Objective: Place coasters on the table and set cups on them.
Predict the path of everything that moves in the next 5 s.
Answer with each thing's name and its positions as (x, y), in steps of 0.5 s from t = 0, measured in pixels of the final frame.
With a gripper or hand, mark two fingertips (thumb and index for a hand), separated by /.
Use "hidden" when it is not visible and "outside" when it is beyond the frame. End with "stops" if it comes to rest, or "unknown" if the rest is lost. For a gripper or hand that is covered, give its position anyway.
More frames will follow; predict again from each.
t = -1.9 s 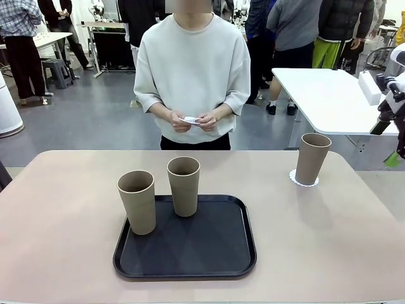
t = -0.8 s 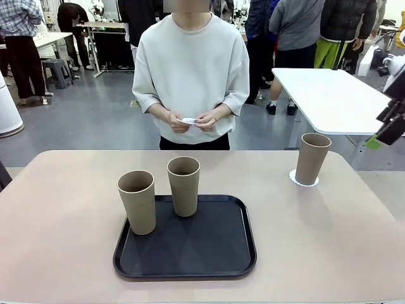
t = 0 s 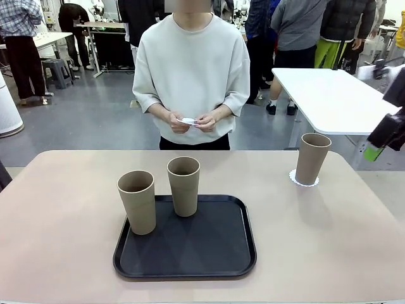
white paper coaster: (188, 120) (188, 122) (189, 122) (192, 120) (193, 142) (191, 167) (189, 173) stops
white paper coaster: (187, 122) (187, 123) (187, 123) (186, 123) (184, 123) (182, 123) (180, 122) (180, 125) stops
hand on the left: (182, 118)/(189, 125) (181, 120)/(189, 127) (180, 120)/(190, 127) (179, 121)/(189, 127) (177, 121)/(186, 126) (175, 121)/(184, 126) (173, 120)/(182, 126) (173, 123)/(180, 129) (169, 126)/(173, 130) stops
hand on the right: (196, 118)/(194, 122) (196, 119)/(194, 123) (197, 119)/(194, 123) (200, 115)/(197, 119) (198, 139)/(197, 143) (197, 162)/(198, 168) (200, 169)/(202, 177) (192, 123)/(187, 130) (180, 125)/(177, 130) stops
robot's right gripper: (394, 148)/(370, 158) outside outside outside outside outside outside outside outside (404, 156)/outside (337, 128)/(330, 121)

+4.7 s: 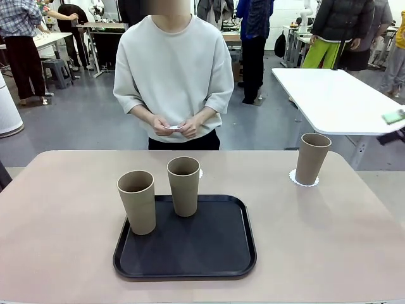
white paper coaster: (174, 127) (179, 127) (184, 126) (188, 126) stops
hand on the left: (169, 126)/(173, 130) (174, 125)/(179, 130) (179, 125)/(184, 130) (184, 124)/(188, 129) stops
hand on the right: (180, 125)/(177, 130) (186, 125)/(182, 130) (191, 124)/(187, 130) (195, 124)/(191, 129) stops
robot's right gripper: (373, 138)/(376, 119) (315, 128)/(307, 129) (266, 160)/(259, 180) (263, 162)/(258, 183) (248, 150)/(244, 174) (212, 140)/(208, 162) (213, 163)/(210, 181) (216, 159)/(212, 178) (216, 161)/(214, 179) (221, 170)/(221, 185) (210, 174)/(211, 193)

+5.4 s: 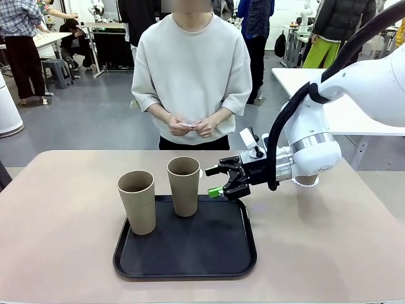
brown paper cup: (184, 186) (184, 186) (184, 186) (184, 186) (184, 186) (184, 186) (184, 186) (184, 187) (183, 187) (184, 182) (185, 152)
robot's right gripper: (206, 174)/(208, 193) (206, 175)/(209, 194) (203, 175)/(206, 194) (200, 177)/(203, 195) (197, 181)/(200, 199) (193, 182)/(195, 200) (190, 181)/(193, 199) (185, 181)/(188, 200) (176, 187)/(178, 199) (175, 189)/(177, 198) (178, 149)/(179, 163)

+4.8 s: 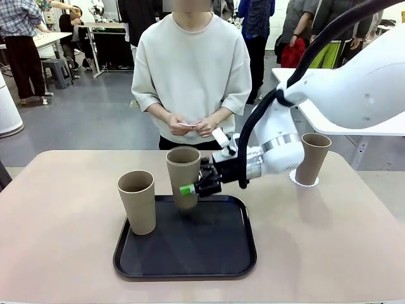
brown paper cup: (184, 177) (187, 127) (189, 121) (195, 113) (193, 126) (191, 136) (190, 140) (190, 146) (189, 148) (188, 150) (188, 151)
robot's right gripper: (176, 174)/(179, 189) (181, 123)/(180, 136) (182, 123)/(180, 135) (188, 113)/(188, 121) (183, 133)/(186, 142) (184, 136)/(186, 145) (184, 139)/(187, 148) (182, 145)/(185, 156) (182, 147)/(185, 157) (182, 151)/(184, 161) (181, 152)/(183, 162)

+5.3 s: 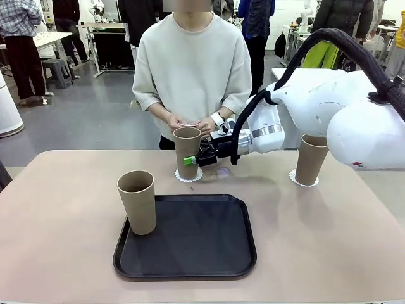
robot's right gripper: (181, 151)/(183, 161) (182, 152)/(184, 162) (182, 154)/(186, 165) (184, 157)/(188, 167) (190, 157)/(194, 167) (198, 153)/(200, 163) (217, 144)/(218, 153) (262, 131)/(260, 142) (273, 128)/(262, 137) stops

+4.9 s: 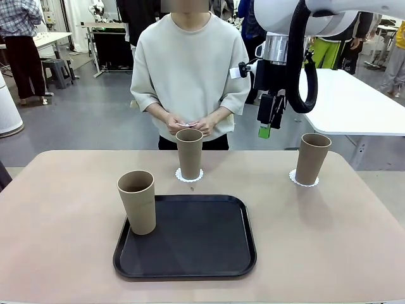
white paper coaster: (186, 125) (186, 125) (186, 125) (187, 125) (187, 125) (177, 124) (149, 136) (112, 158) (76, 181) stops
hand on the left: (183, 123)/(187, 128) (183, 123)/(187, 128) (183, 123)/(187, 128) (182, 123)/(187, 128) (181, 123)/(186, 129) (168, 122)/(173, 127) (140, 134)/(141, 137) (106, 156)/(99, 154) (72, 177)/(58, 172) (146, 155)/(141, 158) (170, 148)/(166, 153)
hand on the right: (190, 123)/(191, 129) (190, 123)/(191, 129) (191, 123)/(191, 128) (192, 122)/(192, 128) (194, 123)/(193, 128) (192, 122)/(190, 127) (191, 121)/(189, 126) (193, 121)/(191, 126) (194, 121)/(192, 125) (200, 139)/(201, 144) (204, 148)/(208, 153)
robot's left gripper: outside outside outside outside outside outside outside outside outside outside (0, 119)/outside
robot's right gripper: (275, 128)/(264, 137) (275, 128)/(263, 137) (281, 143)/(268, 142) (315, 136)/(327, 115) (368, 143)/(387, 111) (403, 160)/outside outside stops

